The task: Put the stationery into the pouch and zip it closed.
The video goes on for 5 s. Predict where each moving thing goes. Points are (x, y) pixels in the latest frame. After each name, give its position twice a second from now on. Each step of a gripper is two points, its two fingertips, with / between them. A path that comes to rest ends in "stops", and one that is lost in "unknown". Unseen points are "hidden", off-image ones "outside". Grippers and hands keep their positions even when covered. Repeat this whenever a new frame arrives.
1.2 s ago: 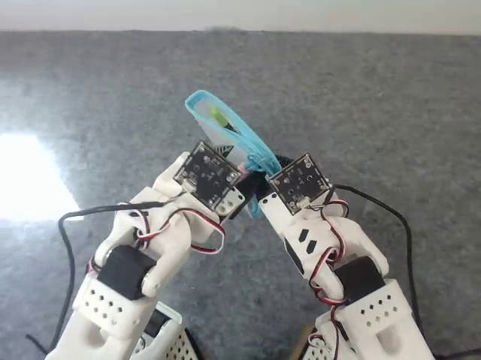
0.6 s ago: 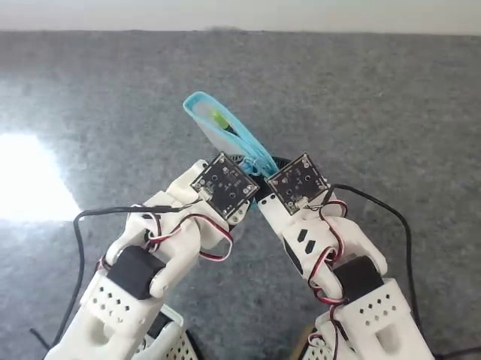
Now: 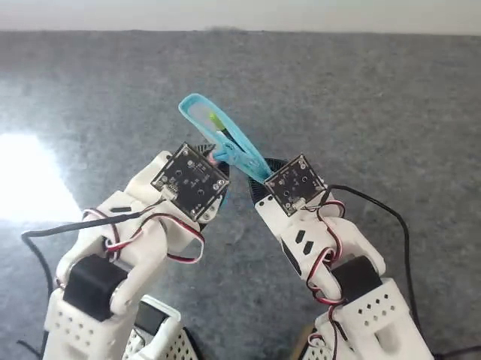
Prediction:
translucent blue-edged zipper pouch: (229, 142) (222, 146) (221, 148) (220, 151) (219, 153) (239, 138) (258, 123) (239, 155) (239, 176) (249, 192) (251, 195)
left gripper: (216, 145)/(221, 151) (176, 121)/(183, 127) (156, 117)/(163, 122) (136, 113)/(144, 118) (116, 109)/(124, 113) (116, 117)/(147, 124) (115, 125)/(169, 134) (125, 156)/(180, 162) (125, 171)/(178, 174) (130, 174)/(180, 177) (131, 174)/(170, 175)
right gripper: (250, 169)/(263, 159) (247, 171)/(258, 160) (247, 173)/(257, 161) (247, 175)/(257, 162) (247, 176)/(256, 164) (262, 163)/(274, 155) (278, 150)/(292, 146) (252, 197)/(262, 188) (249, 228)/(272, 193) (286, 224)/(305, 199) (315, 214)/(331, 208)

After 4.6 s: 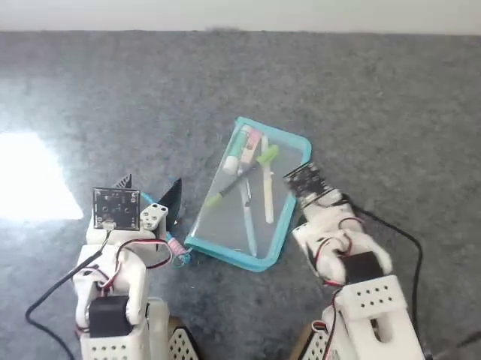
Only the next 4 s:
left gripper: (131, 174)/(181, 178) (132, 177)/(171, 177) (141, 192)/(177, 188) (158, 212)/(188, 217) (164, 220)/(192, 228) stops
right gripper: (295, 221)/(313, 201) (319, 216)/(334, 211) (339, 228)/(351, 225) (355, 233)/(366, 230) (361, 235)/(372, 232) stops

